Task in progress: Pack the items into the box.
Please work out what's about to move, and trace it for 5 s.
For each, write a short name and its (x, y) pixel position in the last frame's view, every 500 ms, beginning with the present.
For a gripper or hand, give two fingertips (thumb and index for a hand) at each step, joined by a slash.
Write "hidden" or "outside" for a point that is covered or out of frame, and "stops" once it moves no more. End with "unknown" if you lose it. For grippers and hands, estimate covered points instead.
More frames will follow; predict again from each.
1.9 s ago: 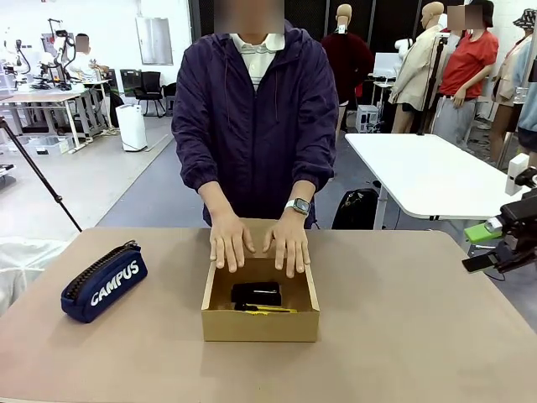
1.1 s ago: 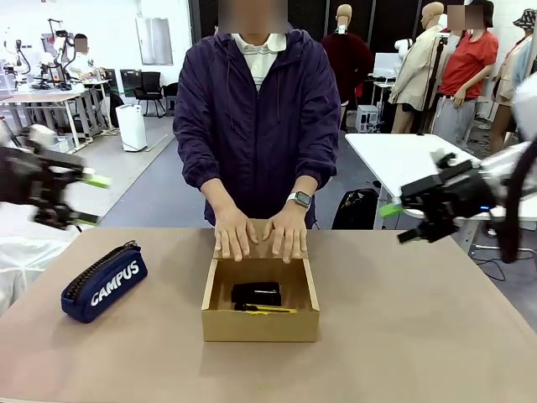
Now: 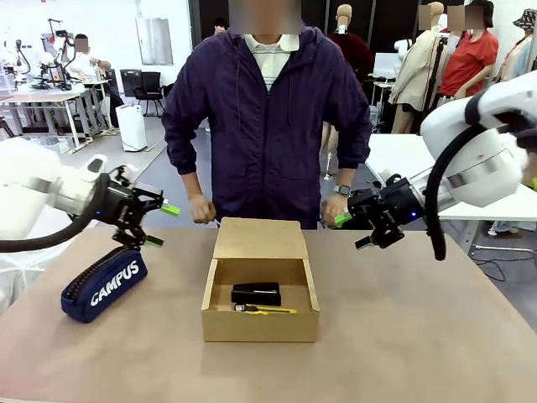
cardboard box with hinged lid: (260, 282) (260, 282) (260, 282) (260, 278) (260, 273) (260, 268) (260, 264) (260, 264) (260, 264) (260, 264) (261, 274)
hand on the left: (213, 217)/(207, 222) (213, 215)/(208, 222) (213, 214)/(210, 222) outside outside outside outside outside outside (218, 223)/(214, 233) (219, 225)/(215, 234)
hand on the right: (323, 220)/(329, 226) (326, 215)/(332, 223) (330, 211)/(334, 220) (335, 208)/(340, 218) (341, 205)/(346, 215) (347, 203)/(352, 213) outside outside outside (328, 227)/(333, 235) (329, 227)/(334, 236)
robot's left gripper: (175, 215)/(159, 243) (213, 220)/(204, 247) (228, 227)/(220, 252) (235, 224)/(231, 248) (237, 228)/(235, 245) (238, 218)/(237, 235) (238, 208)/(237, 225) (238, 212)/(237, 229) (229, 213)/(230, 222) (225, 235)/(228, 234) (222, 253)/(229, 241)
robot's right gripper: (357, 246)/(337, 222) (330, 248)/(314, 223) (306, 250)/(294, 224) (297, 250)/(287, 222) (294, 245)/(287, 227) (295, 238)/(289, 220) (297, 231)/(290, 214) (298, 236)/(291, 219) (297, 231)/(292, 221) (296, 216)/(294, 215) (295, 227)/(293, 231)

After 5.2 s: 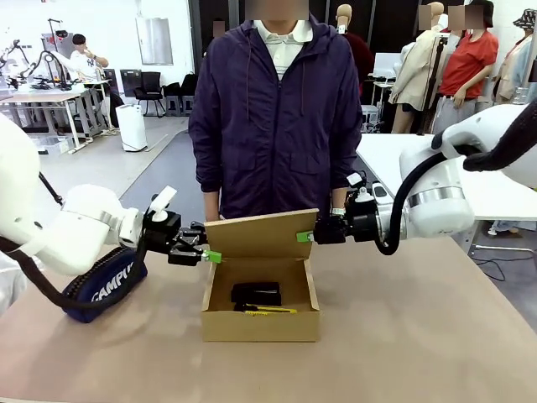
cardboard box with hinged lid: (261, 279) (261, 294) (261, 297) stops
hand on the left: (220, 226)/(216, 235) (224, 228)/(217, 236) (225, 228)/(217, 236) (225, 228)/(217, 236) (224, 228)/(217, 236) (224, 228)/(217, 236) (225, 228)/(217, 236) (225, 228)/(217, 236) (223, 225)/(216, 233) (224, 214)/(219, 219) (222, 278)/(204, 297)
hand on the right: (330, 228)/(335, 236) (325, 229)/(331, 238) (325, 229)/(331, 238) (325, 229)/(331, 238) outside outside outside (324, 229)/(330, 238) (321, 227)/(326, 236) (314, 217)/(318, 222) (298, 274)/(307, 294)
robot's left gripper: (221, 259)/(228, 244) (223, 262)/(229, 246) (217, 264)/(227, 242) (178, 243)/(179, 219) (197, 233)/(199, 208) (230, 286)/(237, 260) (229, 280)/(236, 256) (202, 237)/(212, 220) (129, 202)/(145, 217) (122, 199)/(135, 220) (123, 201)/(137, 220)
robot's right gripper: (299, 231)/(297, 237) (300, 251)/(304, 260) (307, 249)/(312, 261) (330, 240)/(331, 253) (294, 235)/(289, 252) (288, 256)/(284, 276) (288, 254)/(283, 274) (315, 224)/(315, 225) (387, 229)/(391, 202) (400, 230)/(404, 201) (398, 231)/(401, 201)

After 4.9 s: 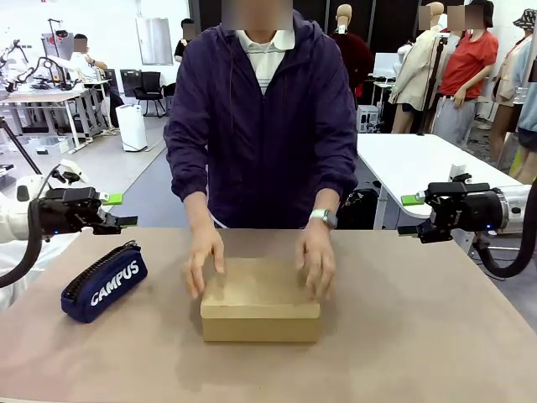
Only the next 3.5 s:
hand on the left: (222, 272)/(201, 293) (226, 301)/(214, 314) (224, 298)/(215, 310) (222, 301)/(214, 313) (232, 289)/(219, 306) (246, 203)/(248, 210) (211, 228)/(207, 236) (206, 228)/(201, 238)
hand on the right: (299, 268)/(310, 289) (295, 299)/(299, 313) (297, 301)/(301, 316) (296, 303)/(302, 316) (285, 280)/(299, 299) (291, 212)/(289, 221) (311, 229)/(316, 238) (308, 231)/(313, 241)

